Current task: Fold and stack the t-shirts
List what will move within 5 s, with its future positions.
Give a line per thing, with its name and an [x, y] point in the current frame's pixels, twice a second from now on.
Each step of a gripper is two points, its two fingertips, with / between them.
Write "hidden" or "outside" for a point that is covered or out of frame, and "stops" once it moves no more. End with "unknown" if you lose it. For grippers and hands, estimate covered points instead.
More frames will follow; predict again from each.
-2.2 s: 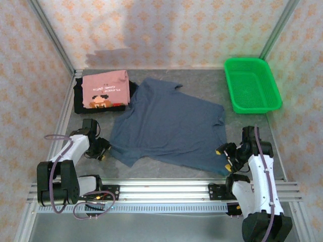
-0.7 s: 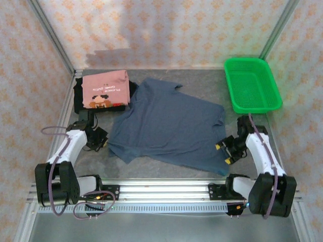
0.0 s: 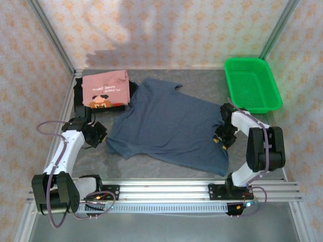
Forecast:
blue t-shirt: [168, 127] [169, 116] [169, 115] [168, 115] [168, 115] [168, 118] [169, 126] [169, 129] [169, 125] [169, 117] [172, 95]
robot's left gripper: [106, 136]/[106, 136] [104, 128]/[104, 128] [105, 130]/[105, 130] [107, 130]/[107, 130] [106, 130]/[106, 130] [106, 133]/[106, 133] [104, 150]/[104, 150] [106, 138]/[106, 138] [105, 115]/[105, 115] [94, 103]/[94, 103] [83, 68]/[83, 68]
robot's right gripper: [216, 143]/[222, 147] [220, 120]/[220, 120] [214, 117]/[223, 122] [209, 153]/[217, 158] [211, 150]/[214, 152] [222, 146]/[222, 146] [233, 158]/[233, 158] [232, 158]/[232, 158] [234, 141]/[234, 141] [243, 127]/[243, 127] [242, 92]/[242, 92]

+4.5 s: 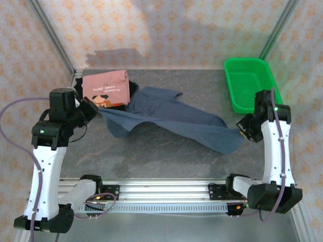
blue t-shirt: [169, 118] [171, 97] [174, 75] [172, 60] [169, 50] [175, 65] [177, 52] [160, 53] [164, 79] [167, 104] [170, 126]
robot's left gripper: [96, 107]/[96, 107] [83, 68]/[83, 68] [83, 42]/[83, 42] [83, 7]/[83, 7] outside [83, 2]/[83, 2] outside [90, 24]/[90, 24] [101, 130]/[101, 130] [96, 149]/[96, 149] [95, 151]/[95, 151]
robot's right gripper: [243, 133]/[243, 133] [240, 94]/[240, 94] [251, 64]/[251, 64] [261, 33]/[261, 33] [264, 38]/[264, 38] [261, 37]/[261, 37] [257, 25]/[257, 25] [247, 59]/[247, 59] [235, 120]/[235, 120] [234, 147]/[234, 147] [236, 159]/[236, 159]

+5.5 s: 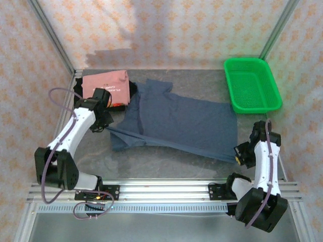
blue t-shirt: [173, 123] [175, 121] [176, 119] [175, 115] [175, 115] [175, 115] [175, 115] [174, 120] [172, 129] stops
robot's left gripper: [103, 125]/[103, 125] [115, 110]/[115, 110] [120, 104]/[120, 104] [110, 96]/[128, 92] [111, 132]/[123, 126] [117, 133]/[125, 126] [120, 136]/[123, 133] [116, 135]/[116, 135] [111, 138]/[111, 138] [105, 134]/[110, 131] [115, 143]/[116, 142]
robot's right gripper: [238, 161]/[238, 161] [241, 157]/[241, 157] [243, 148]/[243, 148] [243, 126]/[252, 136] [225, 144]/[232, 153] [225, 137]/[230, 143] [226, 138]/[226, 138] [236, 145]/[236, 145] [232, 159]/[236, 163] [231, 144]/[236, 149] [222, 145]/[226, 149]

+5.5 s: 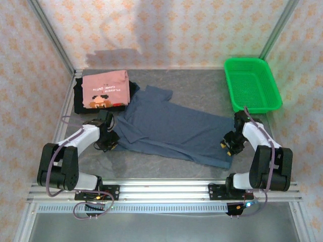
robot's left gripper: [115, 145]/[116, 145] [116, 146]/[116, 146] [114, 146]/[114, 146] [114, 146]/[114, 146] [113, 146]/[114, 145] [115, 138]/[122, 131] [127, 143]/[132, 137] [131, 144]/[135, 139] [133, 141]/[133, 141] [136, 129]/[136, 129] [145, 119]/[145, 119]
robot's right gripper: [222, 148]/[227, 152] [226, 150]/[226, 150] [231, 147]/[231, 147] [235, 142]/[235, 142] [237, 140]/[239, 141] [228, 121]/[239, 131] [212, 119]/[225, 128] [211, 118]/[223, 128] [210, 118]/[223, 127] [210, 117]/[223, 127] [209, 121]/[221, 131]

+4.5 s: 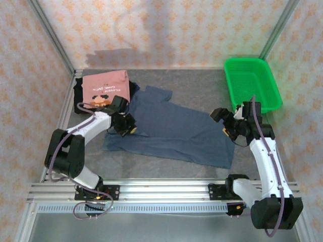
blue t-shirt: [172, 130] [171, 130] [171, 130] [171, 130] [171, 130] [172, 131] [175, 134] [177, 136] stops
robot's left gripper: [136, 129]/[136, 129] [145, 119]/[145, 119] [149, 118]/[149, 118] [147, 115]/[158, 111] [126, 129]/[130, 128] [119, 146]/[122, 145] [119, 156]/[124, 153] [124, 162]/[131, 156] [137, 98]/[150, 93] [144, 101]/[152, 100] [143, 98]/[151, 96]
robot's right gripper: [210, 117]/[223, 127] [209, 121]/[221, 131] [209, 123]/[220, 134] [206, 125]/[217, 135] [194, 140]/[204, 144] [208, 146]/[214, 148] [214, 147]/[222, 148] [225, 147]/[234, 149] [213, 121]/[231, 128] stops

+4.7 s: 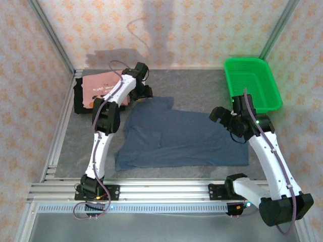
green plastic basket: [252, 86] [252, 86] [252, 86] [252, 86] [249, 85] [244, 82] stops
robot's left gripper: [143, 99]/[151, 98] [144, 96]/[151, 95] [148, 95]/[148, 95] [145, 86]/[145, 86] [141, 80]/[141, 80] [141, 86]/[141, 86] [142, 91]/[142, 91] [142, 97]/[142, 97] [145, 100]/[145, 100] [148, 104]/[148, 104] [147, 105]/[147, 105]
robot's right gripper: [212, 118]/[230, 125] [211, 122]/[229, 129] [215, 125]/[233, 133] [230, 124]/[245, 132] [243, 118]/[252, 125] [244, 117]/[253, 124] [236, 117]/[244, 125] [235, 127]/[242, 136] [241, 124]/[250, 134] [242, 121]/[249, 129] [241, 118]/[248, 124]

